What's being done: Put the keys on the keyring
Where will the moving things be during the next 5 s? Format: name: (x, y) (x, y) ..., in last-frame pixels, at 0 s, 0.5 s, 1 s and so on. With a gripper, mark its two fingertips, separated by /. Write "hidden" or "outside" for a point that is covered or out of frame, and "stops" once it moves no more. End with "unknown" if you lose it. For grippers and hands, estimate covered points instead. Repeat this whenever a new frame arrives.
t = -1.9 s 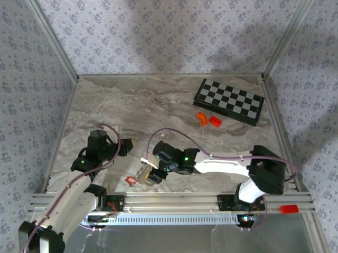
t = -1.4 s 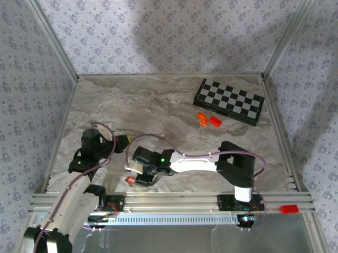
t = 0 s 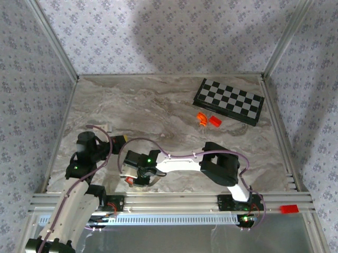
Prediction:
large metal keyring: (149, 173) (149, 173) (149, 173) (149, 173) (151, 172) (157, 168) (155, 166) (164, 163) (169, 166) (169, 168) (168, 170)
key with red tag: (130, 181) (130, 181) (130, 181) (130, 182) (136, 180) (150, 171) (152, 156) (162, 159) (166, 162) stops
robot's left gripper: (125, 137)/(125, 137) (125, 137)/(125, 137) (124, 137)/(124, 137) (123, 137)/(123, 137) (123, 136)/(123, 136) (125, 135)/(125, 135) (141, 141)/(141, 142) (154, 149)/(154, 150) (159, 148)/(159, 151) (164, 151)/(164, 155) (164, 155)/(164, 155)
robot's right gripper: (138, 183)/(139, 178) (137, 183)/(138, 179) (137, 183)/(137, 180) (138, 182)/(138, 181) (144, 179)/(144, 179) (150, 169)/(150, 169) (158, 155)/(158, 155) (165, 151)/(165, 151) (168, 156)/(168, 156) (169, 158)/(169, 157) (169, 158)/(169, 158)

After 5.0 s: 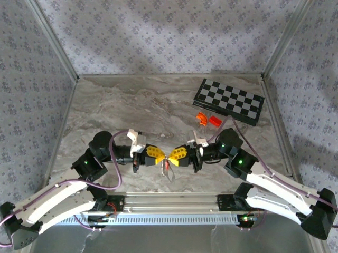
large metal keyring: (168, 170) (167, 167) (172, 167) (172, 167) (173, 167) (173, 168) (174, 168) (174, 168) (174, 167) (174, 166) (174, 164)
key with red tag: (166, 164) (167, 162) (168, 162) (168, 162) (168, 163) (168, 163) (168, 164) (170, 163) (171, 162) (172, 160) (172, 157)
robot's left gripper: (164, 155)/(164, 155) (163, 153)/(163, 153) (162, 149)/(163, 155) (162, 155)/(163, 160) (165, 159)/(165, 161) (169, 160)/(169, 162) (170, 158)/(170, 159) (170, 158)/(170, 158) (172, 157)/(172, 157) (171, 154)/(171, 154) (171, 150)/(172, 152)

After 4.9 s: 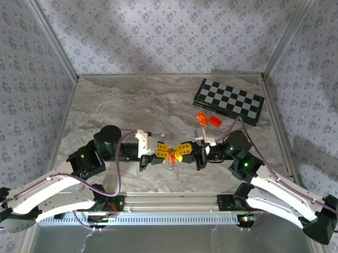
large metal keyring: (174, 164) (175, 163) (177, 161) (178, 161) (180, 163) stops
key with red tag: (172, 158) (174, 156) (175, 155) (177, 154) (177, 155) (176, 157) (177, 158) (176, 156) (176, 156) (177, 157) (179, 157)
robot's left gripper: (171, 151)/(171, 153) (176, 143)/(176, 145) (171, 139)/(172, 143) (169, 146)/(170, 149) (175, 146)/(175, 149) (177, 149)/(178, 152) (179, 148)/(179, 150) (178, 147)/(179, 150) (178, 149)/(178, 149) stops
robot's right gripper: (173, 153)/(173, 153) (174, 154)/(174, 154) (180, 149)/(180, 149) (180, 147)/(180, 147) (180, 149)/(180, 148) (180, 149)/(180, 148) (181, 149)/(181, 149) (181, 149)/(181, 149) (180, 149)/(180, 149) (179, 151)/(179, 150) (180, 154)/(181, 151)

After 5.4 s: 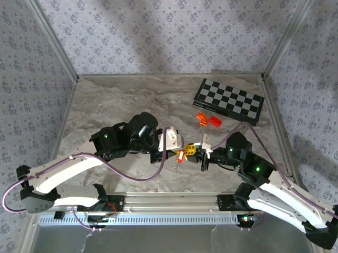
large metal keyring: (177, 163) (180, 164) (184, 160) (186, 161) (188, 163) (188, 164) (188, 164) stops
key with red tag: (181, 156) (181, 159) (176, 152) (182, 155) (185, 157) (185, 158) (186, 159) (186, 158) (187, 156) (188, 157) (187, 159)
robot's left gripper: (178, 150)/(178, 150) (178, 149)/(178, 152) (178, 139)/(179, 146) (178, 139)/(178, 143) (185, 147)/(185, 149) (185, 148)/(186, 151) (184, 151)/(184, 155) (185, 149)/(185, 154) (188, 151)/(188, 151) (189, 150)/(189, 152) (188, 153)/(188, 154)
robot's right gripper: (181, 152)/(181, 151) (179, 154)/(179, 154) (184, 147)/(184, 147) (188, 149)/(188, 149) (189, 151)/(189, 151) stops

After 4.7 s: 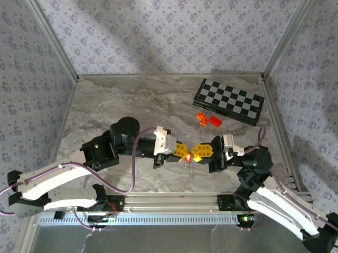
large metal keyring: (190, 166) (188, 166) (186, 164) (184, 162) (185, 158) (184, 154) (183, 153) (182, 150) (181, 151) (184, 152) (180, 155)
key with red tag: (188, 158) (185, 159) (181, 157) (183, 154) (184, 151) (186, 148) (187, 145) (182, 148) (181, 148) (182, 148) (184, 150)
robot's left gripper: (189, 153)/(189, 153) (187, 154)/(187, 154) (185, 153)/(185, 153) (183, 151)/(183, 151) (182, 147)/(182, 147) (182, 142)/(182, 142) (180, 140)/(180, 140) (179, 142)/(179, 142) (179, 142)/(179, 142) (177, 143)/(177, 143) (175, 148)/(175, 148)
robot's right gripper: (190, 152)/(190, 151) (188, 153)/(188, 153) (185, 153)/(186, 149) (184, 151)/(187, 141) (185, 154)/(189, 143) (191, 151)/(196, 140) (182, 151)/(187, 142) (181, 145)/(183, 142) (182, 144)/(182, 144) (183, 144)/(183, 144) (185, 146)/(185, 146)

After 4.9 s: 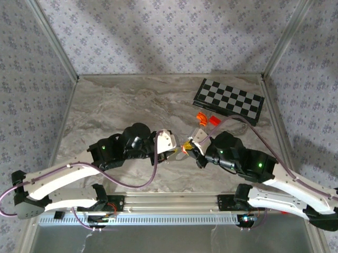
large metal keyring: (178, 154) (188, 157) (187, 159) (182, 157) (183, 157) (186, 160) (187, 165) (189, 167) (191, 168) (188, 167) (185, 167)
key with red tag: (184, 150) (185, 152) (185, 153) (184, 155) (185, 155) (185, 156) (184, 158) (183, 158) (182, 159) (184, 160) (186, 162)
robot's left gripper: (176, 146)/(176, 146) (175, 149)/(175, 150) (177, 144)/(180, 154) (179, 143)/(181, 151) (180, 145)/(181, 150) (181, 148)/(182, 151) (180, 151)/(181, 155) (180, 152)/(181, 155) (179, 154)/(179, 154) (176, 154)/(176, 154) (176, 155)/(176, 155)
robot's right gripper: (185, 146)/(185, 146) (186, 148)/(186, 148) (185, 150)/(185, 150) (184, 151)/(184, 151) (185, 151)/(185, 151) (184, 152)/(185, 152) (183, 153)/(183, 153) (183, 154)/(183, 154) (182, 154)/(182, 154) (182, 155)/(182, 154) (185, 156)/(185, 156)

